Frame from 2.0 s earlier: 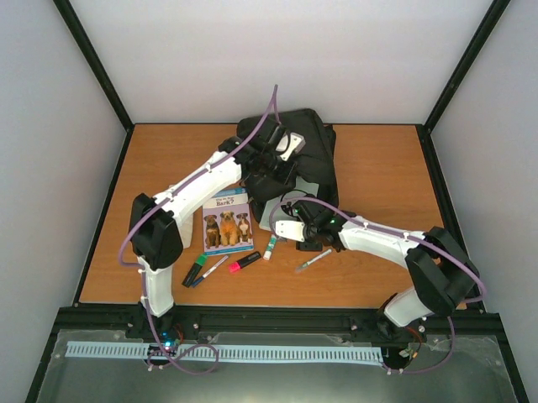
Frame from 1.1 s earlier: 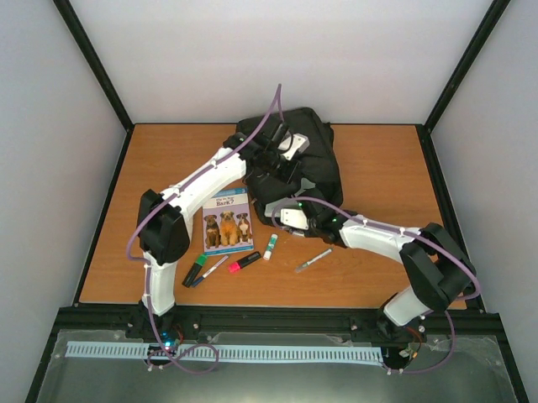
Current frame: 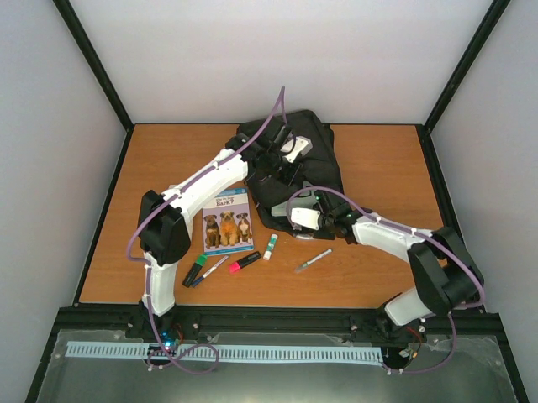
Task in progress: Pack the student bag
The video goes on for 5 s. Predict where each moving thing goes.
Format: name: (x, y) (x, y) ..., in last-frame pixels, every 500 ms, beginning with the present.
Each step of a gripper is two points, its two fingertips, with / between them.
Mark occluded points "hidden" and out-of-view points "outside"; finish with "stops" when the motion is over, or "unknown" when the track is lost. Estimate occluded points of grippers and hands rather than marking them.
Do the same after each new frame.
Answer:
robot's left gripper: (302, 179)/(303, 179) (302, 180)/(303, 180) (302, 179)/(302, 179) (303, 181)/(304, 181) (302, 179)/(303, 180) (302, 179)/(302, 179) (299, 186)/(300, 186) (288, 221)/(300, 226) (266, 175)/(293, 183) (226, 155)/(259, 156) (211, 158)/(237, 148)
robot's right gripper: (313, 220)/(313, 219) (311, 211)/(311, 211) (311, 195)/(311, 194) (302, 202)/(302, 201) (292, 200)/(292, 200) (289, 207)/(289, 203) (300, 231)/(302, 221) (324, 217)/(331, 206) (325, 223)/(348, 197) (324, 228)/(344, 201) (317, 249)/(329, 218)

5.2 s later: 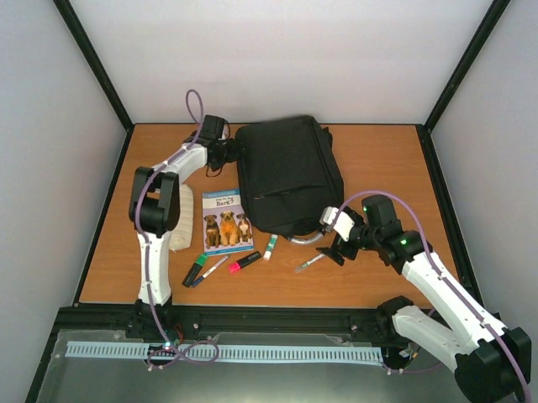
black backpack: (290, 175) (311, 183) (335, 193) (341, 196) stops
robot's left gripper: (225, 162)/(248, 151) (250, 156)/(271, 147) (294, 161)/(315, 157) (284, 159)/(308, 155) (235, 165)/(263, 161) (207, 210)/(237, 207) (199, 222)/(228, 218) (194, 231)/(223, 225) (197, 232)/(225, 225) (201, 229)/(227, 220) (205, 229)/(227, 220)
robot's right gripper: (318, 249)/(331, 218) (324, 236)/(342, 209) (327, 233)/(346, 206) (327, 235)/(346, 208) (326, 236)/(341, 213) (322, 234)/(331, 218) (277, 210)/(280, 205) (251, 216)/(252, 215) (245, 226)/(246, 225) stops

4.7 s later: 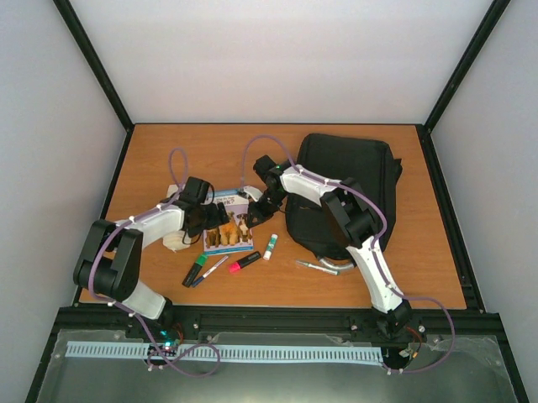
black backpack: (341, 196) (341, 196) (341, 196) (341, 196) (341, 196) (341, 196) (341, 196) (341, 196) (341, 196) (341, 194) (339, 184)
book with dogs on the cover: (227, 222) (229, 218) (229, 219) (230, 221) (233, 208) (237, 192) (261, 198) (281, 230) (276, 242) (276, 245) (279, 249)
robot's left gripper: (204, 228)/(229, 218) (205, 221)/(227, 212) (223, 218)/(239, 210) (218, 230)/(233, 222) (220, 227)/(226, 223) (221, 205)/(222, 205) (247, 198)/(248, 198) (261, 239)/(262, 239) (259, 247)/(260, 247) (259, 249)/(260, 249) (260, 254)/(261, 255)
robot's right gripper: (248, 228)/(249, 227) (248, 228)/(250, 227) (248, 229)/(250, 228) (247, 229)/(249, 228) (247, 229)/(249, 228) (260, 193)/(265, 188) (319, 217)/(331, 199) (338, 243)/(345, 224) (349, 250)/(354, 231) (348, 241)/(350, 235) (344, 191)/(344, 190)

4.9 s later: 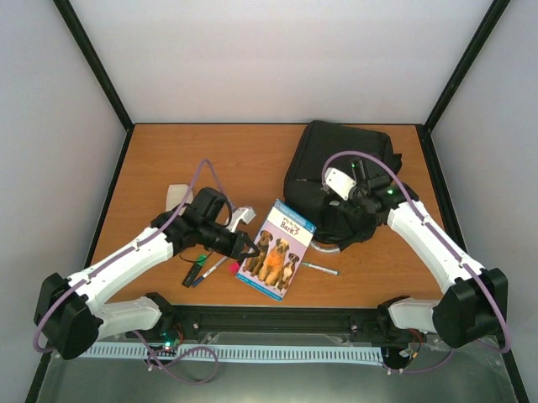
book with dogs on the cover: (276, 250) (298, 244) (315, 239) (323, 230) (332, 222) (328, 219) (324, 218) (324, 219) (325, 219) (327, 217) (329, 217)
robot's left gripper: (258, 254)/(259, 254) (280, 246)/(281, 246) (298, 237)/(299, 237) (311, 222)/(312, 222) (316, 219)/(317, 219) (304, 223)/(311, 221) (284, 218)/(301, 215) (282, 244)/(283, 244) (290, 245)/(290, 245) (296, 239)/(296, 239) (297, 254)/(297, 254)
robot's right gripper: (344, 195)/(344, 194) (344, 179)/(344, 179) (343, 176)/(344, 176) (344, 174)/(345, 174) (345, 179)/(346, 179) (342, 186)/(342, 186) (343, 181)/(343, 181) (341, 186)/(342, 186) stops

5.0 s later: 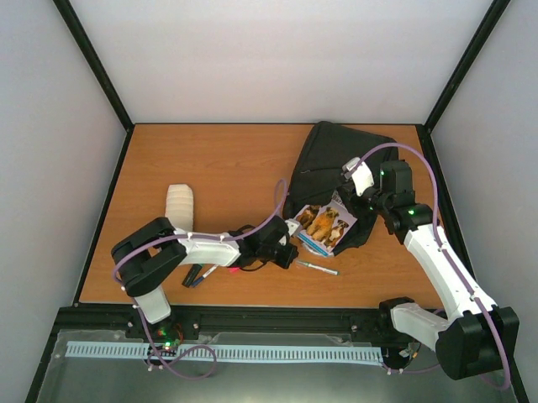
book with dogs on the cover: (329, 217) (333, 214) (342, 201) (347, 194) (351, 190) (349, 190) (349, 189) (351, 185) (352, 183) hidden hidden
robot's left gripper: (298, 254)/(298, 254) (312, 246)/(313, 246) (326, 234)/(326, 234) (333, 224)/(333, 224) (333, 223)/(333, 223) (331, 228)/(331, 228) (343, 223)/(343, 223) (346, 216)/(346, 216) (325, 225)/(330, 227) (274, 231)/(291, 236) (189, 206)/(221, 201)
robot's right gripper: (342, 187)/(342, 187) (342, 187)/(342, 187) (342, 187)/(342, 187) (343, 186)/(343, 186) (344, 185)/(345, 185) (344, 185)/(344, 185) (343, 185)/(343, 185) (343, 185)/(344, 185) (343, 187)/(343, 186) (332, 201)/(332, 200) (322, 213)/(327, 204)

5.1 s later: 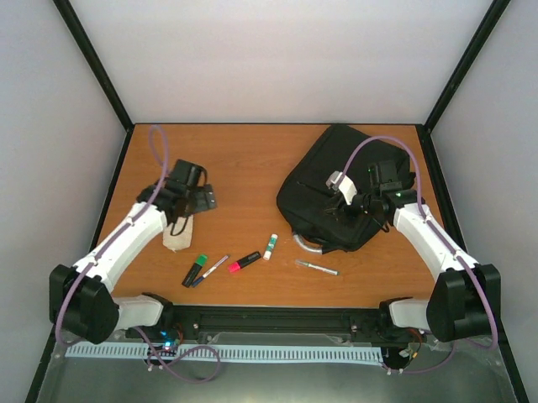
cream pencil case: (178, 217) (178, 217) (179, 217) (192, 210) (250, 193) (278, 200) (282, 204) (287, 196) (290, 193) (281, 202) (274, 209)
robot's left gripper: (177, 205)/(209, 198) (156, 222)/(185, 209) (162, 234)/(190, 223) (181, 226)/(194, 221) (235, 207)/(244, 207) (266, 221)/(275, 225) (269, 222)/(278, 225) (264, 222)/(282, 231) (272, 227)/(282, 233) (266, 231)/(274, 234) (244, 255)/(252, 256)
robot's right gripper: (321, 213)/(327, 204) (321, 215)/(327, 204) (321, 215)/(327, 203) (320, 215)/(327, 203) (317, 203)/(326, 190) (298, 185)/(304, 178) (294, 187)/(297, 181) (295, 177)/(296, 176) (302, 170)/(303, 170) (321, 182)/(330, 171) (321, 236)/(330, 220)

